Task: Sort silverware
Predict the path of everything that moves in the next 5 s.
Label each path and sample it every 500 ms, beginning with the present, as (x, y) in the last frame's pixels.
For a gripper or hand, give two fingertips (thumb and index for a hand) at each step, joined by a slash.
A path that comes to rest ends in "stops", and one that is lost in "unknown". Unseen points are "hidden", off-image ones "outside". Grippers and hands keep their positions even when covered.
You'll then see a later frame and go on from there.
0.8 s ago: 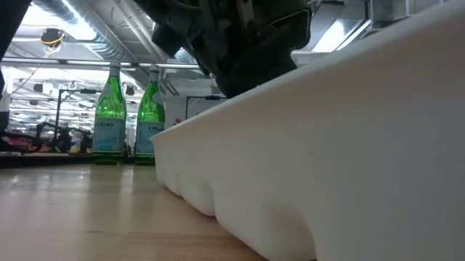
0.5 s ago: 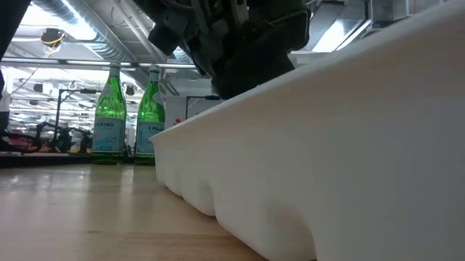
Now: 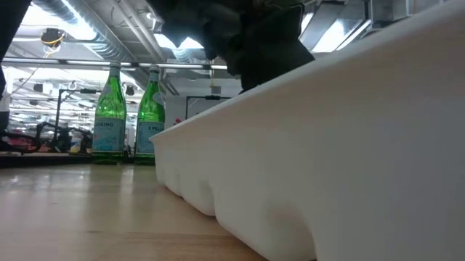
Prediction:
black gloved robot hand: (280, 134)/(325, 138) (271, 136)/(318, 140) (251, 141)/(298, 149) (243, 152)/(287, 159) (229, 157)/(270, 164) (216, 157)/(255, 164) (203, 152)/(240, 159) (194, 152)/(231, 159) (206, 73)/(267, 55) (149, 44)/(194, 27) (99, 50)/(132, 26)
robot's left gripper: (320, 93)/(323, 81) (294, 85)/(287, 70) (287, 127)/(279, 110) (272, 156)/(260, 148) (262, 172)/(258, 171) (276, 158)/(276, 157) (288, 135)/(288, 135) (280, 143)/(284, 138) (289, 69)/(297, 49) (198, 13)/(198, 2) (133, 26)/(129, 18)

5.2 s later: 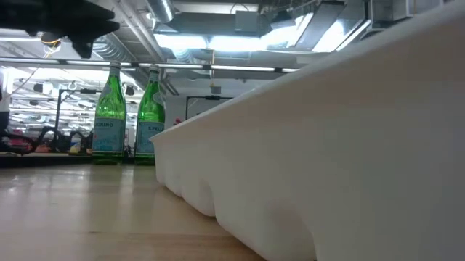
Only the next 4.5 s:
black gloved robot hand: (86, 57)/(118, 26) (86, 68)/(119, 36) (91, 89)/(124, 57) (91, 93)/(124, 64) stops
robot's left gripper: (120, 26)/(116, 17) (119, 37)/(115, 29) (124, 56)/(120, 48) (123, 67)/(119, 60) stops

